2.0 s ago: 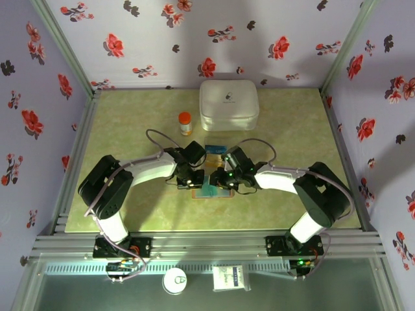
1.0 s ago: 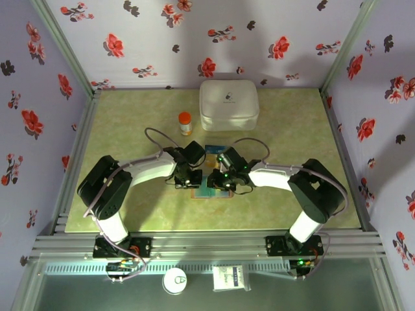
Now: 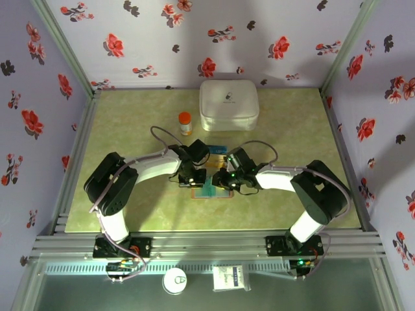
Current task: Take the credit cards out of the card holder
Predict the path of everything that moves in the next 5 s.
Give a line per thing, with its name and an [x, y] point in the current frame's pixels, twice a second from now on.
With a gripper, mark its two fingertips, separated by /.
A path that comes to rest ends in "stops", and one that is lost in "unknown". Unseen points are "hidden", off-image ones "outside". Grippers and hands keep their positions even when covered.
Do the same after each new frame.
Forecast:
teal credit card: [207, 187] [207, 187] [210, 186] [212, 186] [218, 181] [228, 165] [225, 150] [220, 136] [219, 138] [218, 140] [217, 141]
robot's left gripper: [199, 187]/[199, 187] [199, 187]/[199, 187] [199, 187]/[199, 187] [199, 187]/[199, 187] [200, 185]/[200, 185] [191, 181]/[191, 181] [182, 180]/[182, 180] [179, 180]/[179, 180] stops
robot's right gripper: [213, 183]/[216, 184] [212, 183]/[215, 185] [212, 184]/[213, 184] [218, 184]/[218, 184] [224, 179]/[224, 179] [230, 161]/[230, 161] [225, 147]/[225, 147] [220, 134]/[220, 134] [218, 134]/[218, 134] [215, 138]/[215, 138] [214, 141]/[214, 141]

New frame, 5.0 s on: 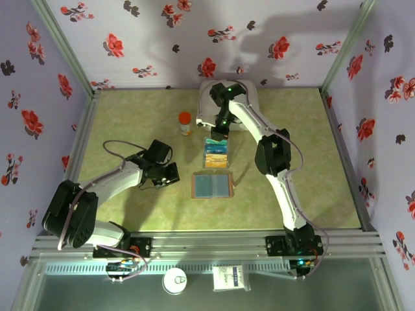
robot's left gripper: [177, 180]/[177, 180] [177, 180]/[177, 180] [181, 172]/[181, 172] [187, 170]/[187, 170] [184, 171]/[184, 171] [183, 171]/[183, 171] [181, 171]/[181, 171] [187, 178]/[187, 178] [192, 185]/[192, 185] stops
robot's right gripper: [214, 141]/[214, 141] [214, 142]/[215, 138] [215, 131]/[218, 126] [213, 140]/[217, 136] [202, 151]/[207, 148] [190, 158]/[194, 157] [193, 163]/[198, 161] [203, 166]/[208, 166] [209, 175]/[214, 176] [209, 180]/[214, 181] [207, 183]/[212, 184]

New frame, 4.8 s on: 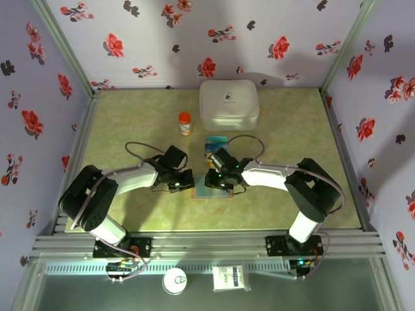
robot's left gripper: [193, 186]/[193, 186] [192, 188]/[192, 188] [190, 187]/[190, 187] [188, 187]/[188, 187] [186, 186]/[186, 186] [191, 181]/[193, 180] [194, 183]/[196, 182] [193, 184]/[197, 182] [196, 183]/[197, 183] [200, 182]/[203, 181] [214, 183]/[220, 182]
robot's right gripper: [208, 183]/[214, 184] [205, 182]/[211, 183] [201, 183]/[206, 184] [203, 184]/[207, 185] [203, 184]/[207, 185] [202, 184]/[206, 185] [202, 184]/[206, 185] [202, 184]/[206, 185] [202, 184]/[206, 185] [208, 176]/[213, 177] [222, 172]/[229, 174]

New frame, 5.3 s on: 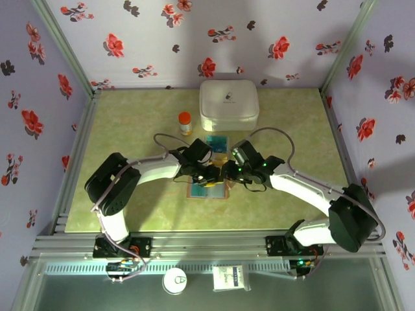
robot's left gripper: [216, 184]/[222, 182] [203, 179]/[207, 177] [196, 185]/[197, 185] [195, 186]/[195, 186] [194, 188]/[194, 188] [193, 183]/[193, 183] [191, 185]/[191, 185] [189, 187]/[189, 187] [188, 187]/[188, 187] [188, 187]/[188, 187] [189, 184]/[189, 184]
robot's right gripper: [224, 173]/[231, 175] [219, 179]/[225, 180] [203, 182]/[207, 183] [205, 188]/[209, 189] [209, 191]/[213, 192] [207, 187]/[212, 188] [203, 182]/[208, 183] stops

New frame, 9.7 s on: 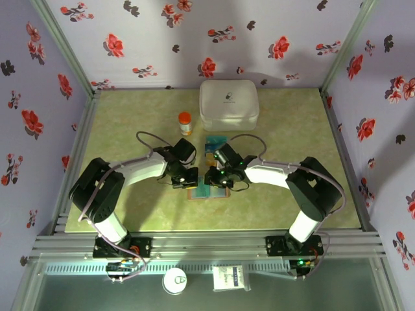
teal credit card: [203, 187] [203, 187] [203, 187] [205, 187] [207, 187] [213, 186] [220, 173] [225, 155] [223, 145] [219, 137] [217, 139]
robot's left gripper: [196, 186]/[196, 186] [195, 188]/[195, 188] [195, 188]/[195, 188] [195, 188]/[195, 188] [195, 188]/[195, 188] [194, 188]/[194, 188] [193, 188]/[193, 188] [191, 187]/[191, 187] [189, 183]/[189, 183] [183, 183]/[183, 183] [181, 183]/[181, 183]
robot's right gripper: [207, 183]/[211, 184] [207, 183]/[211, 184] [205, 184]/[209, 185] [206, 185]/[208, 185] [209, 184]/[209, 184] [218, 184]/[218, 184] [223, 171]/[223, 171] [227, 156]/[227, 156] [223, 137]/[223, 136] [219, 135]/[219, 135] [218, 139]/[219, 135]

